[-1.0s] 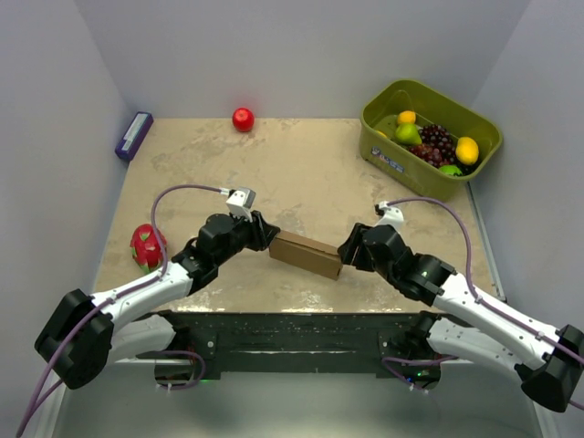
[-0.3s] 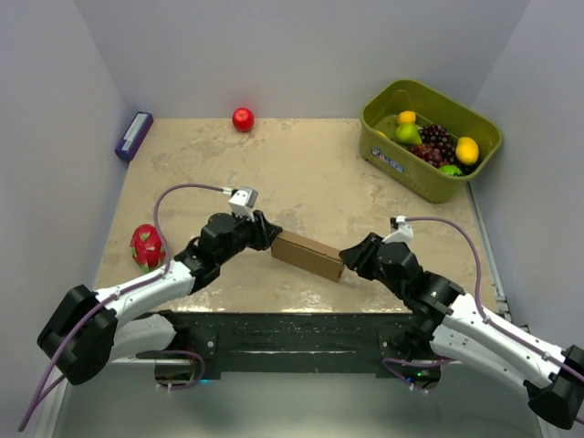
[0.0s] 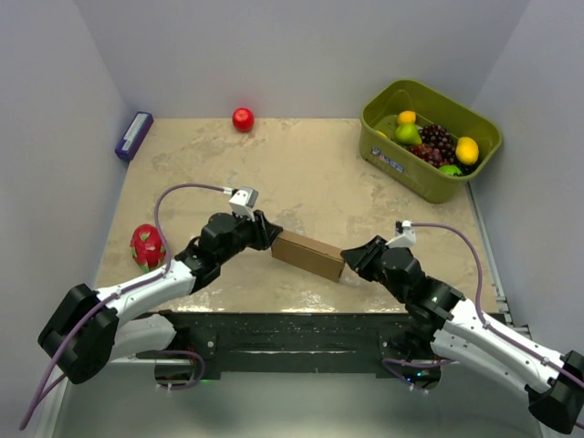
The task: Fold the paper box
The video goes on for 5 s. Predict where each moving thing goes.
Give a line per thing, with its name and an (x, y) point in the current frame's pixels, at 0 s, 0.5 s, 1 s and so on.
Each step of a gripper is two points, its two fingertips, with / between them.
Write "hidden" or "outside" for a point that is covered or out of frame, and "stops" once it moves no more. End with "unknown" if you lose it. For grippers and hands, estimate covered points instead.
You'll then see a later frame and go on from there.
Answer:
brown cardboard box: (308, 255) (308, 258) (307, 257) (307, 257) (307, 257) (307, 256) (307, 251) (301, 252) (294, 255) stops
robot's left gripper: (273, 226)/(280, 228) (264, 228)/(282, 233) (259, 224)/(273, 228) (264, 232)/(273, 234) (268, 237)/(271, 238) (270, 238)/(272, 239) (273, 224)/(276, 225) (265, 230)/(267, 230) (246, 244)/(265, 252) (242, 231)/(266, 238) (244, 232)/(267, 238)
robot's right gripper: (344, 255)/(348, 257) (344, 254)/(348, 257) (344, 254)/(348, 257) (344, 255)/(348, 257) (344, 255)/(348, 257) (343, 254)/(347, 256) (343, 242)/(347, 243) (335, 244)/(338, 244) (320, 265)/(339, 261) (312, 254)/(338, 250) (321, 262)/(344, 265)

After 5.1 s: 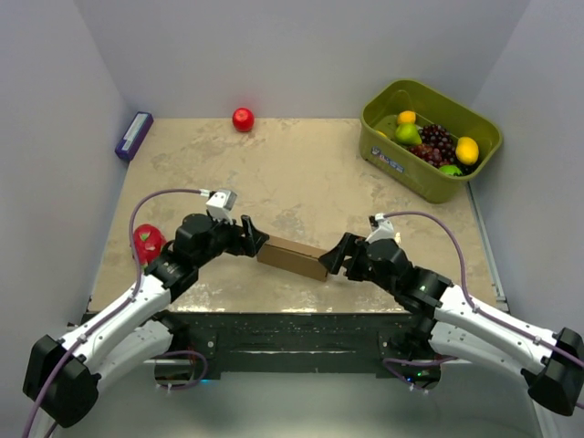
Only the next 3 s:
brown cardboard box: (293, 258) (292, 256) (291, 253) (292, 247) (294, 242) (297, 236) (297, 236)
robot's left gripper: (245, 229)/(267, 235) (250, 233)/(266, 237) (256, 232)/(262, 233) (261, 214)/(265, 215) (260, 219)/(277, 226) (249, 217)/(272, 227) (204, 186)/(231, 186)
robot's right gripper: (320, 258)/(342, 262) (319, 255)/(337, 260) (318, 257)/(327, 260) (322, 234)/(330, 236) (314, 230)/(333, 227) (305, 226)/(332, 219) (361, 187)/(389, 191)

